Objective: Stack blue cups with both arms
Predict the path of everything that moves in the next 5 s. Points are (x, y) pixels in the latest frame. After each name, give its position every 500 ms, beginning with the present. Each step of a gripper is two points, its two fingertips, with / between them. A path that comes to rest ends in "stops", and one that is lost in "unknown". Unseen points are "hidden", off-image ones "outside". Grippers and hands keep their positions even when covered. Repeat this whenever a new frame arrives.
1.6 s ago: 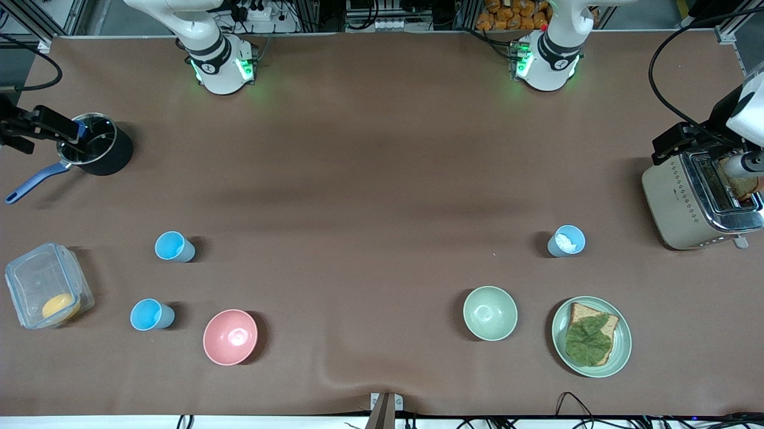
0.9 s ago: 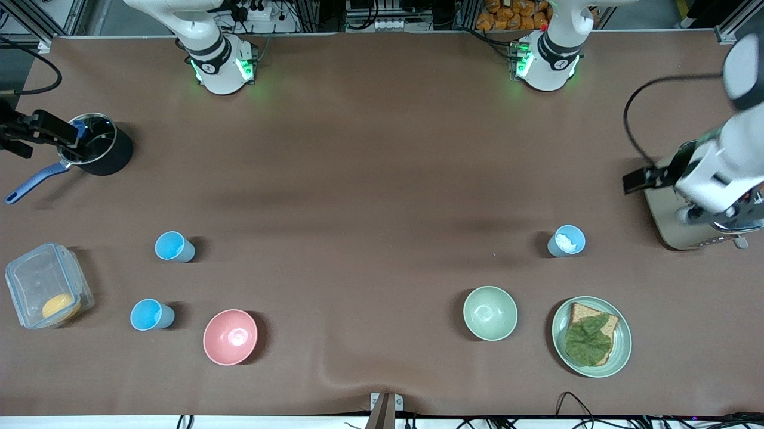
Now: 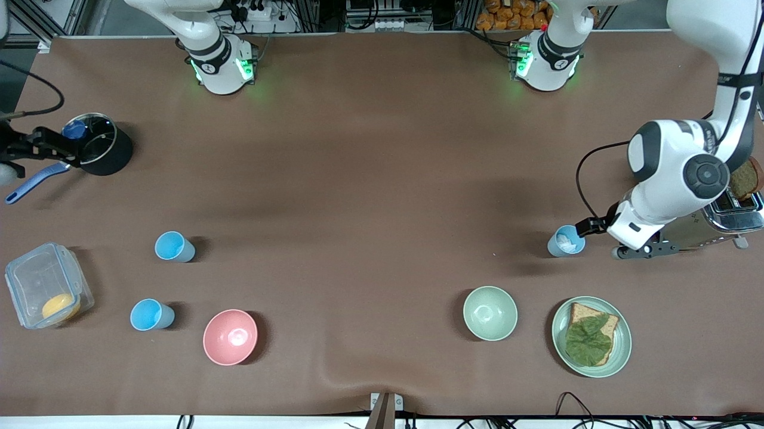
pale blue cup with white contents: (566, 241) (566, 241) (566, 241) (566, 241) (557, 243) (549, 245) (533, 242) (523, 240) (513, 238) (489, 231) (464, 224)
robot's left gripper: (582, 235)/(617, 231) (574, 239)/(607, 236) (570, 241)/(600, 238) (576, 241)/(587, 240) (579, 242)/(580, 241) (561, 245)/(562, 244) (547, 241)/(548, 241) (536, 239)/(537, 238) (526, 237)/(527, 237) (515, 235)/(516, 235) (473, 219)/(474, 219)
robot's right gripper: (27, 173)/(78, 163) (62, 202)/(104, 193) (81, 218)/(119, 213) (115, 239)/(149, 235) (136, 243)/(169, 243) (142, 240)/(173, 240) (151, 243)/(176, 244) (165, 244)/(168, 244) (165, 245)/(166, 245) (159, 250)/(160, 250) (166, 250)/(167, 251)

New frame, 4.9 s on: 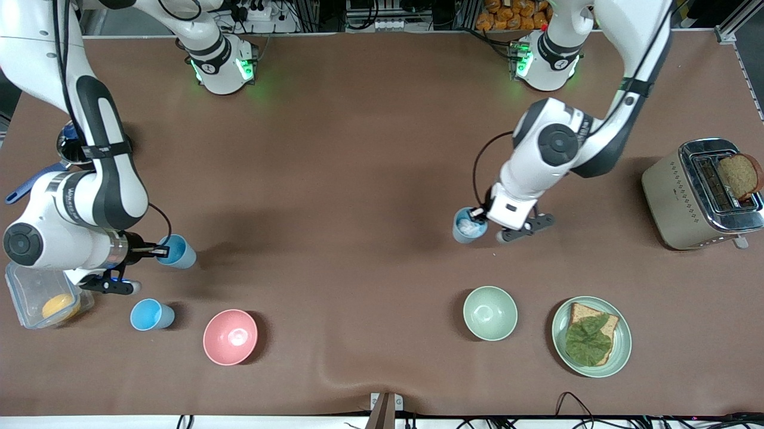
pale blue cup with white contents: (469, 225) (436, 218) (402, 211) (396, 214) stops
blue cup: (177, 251) (177, 253) (177, 255) (183, 256) (217, 252) (244, 236) (299, 218) (337, 201) (367, 204) (388, 206) (395, 205)
robot's left gripper: (480, 222)/(481, 221) (438, 210)/(439, 209) (411, 206)/(412, 206) (405, 209)/(406, 209) (402, 212)/(408, 208) (406, 222)/(431, 205) (478, 216)/(515, 202) (564, 207)/(611, 198) (605, 201)/(652, 191) (621, 188)/(671, 181) (640, 173)/(693, 168)
robot's right gripper: (165, 250)/(166, 251) (167, 250)/(168, 250) (165, 253)/(166, 253) (173, 253)/(174, 254) (206, 247)/(207, 248) (238, 223)/(239, 224) (297, 203)/(298, 204) (330, 188)/(331, 189) (358, 196)/(359, 197) (383, 197)/(384, 198) (390, 194)/(391, 195)

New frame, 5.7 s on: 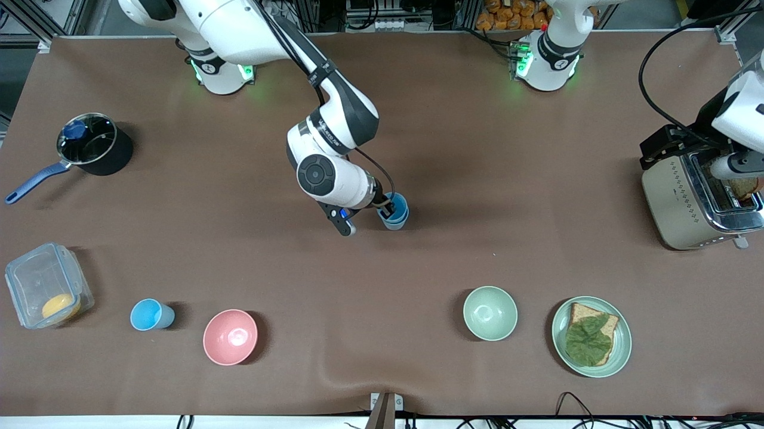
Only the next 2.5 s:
robot's right gripper: (381, 191)/(392, 205) (348, 193)/(372, 218) (273, 209)/(303, 226) (202, 208)/(236, 215) (158, 181)/(193, 178) (75, 163)/(119, 155)

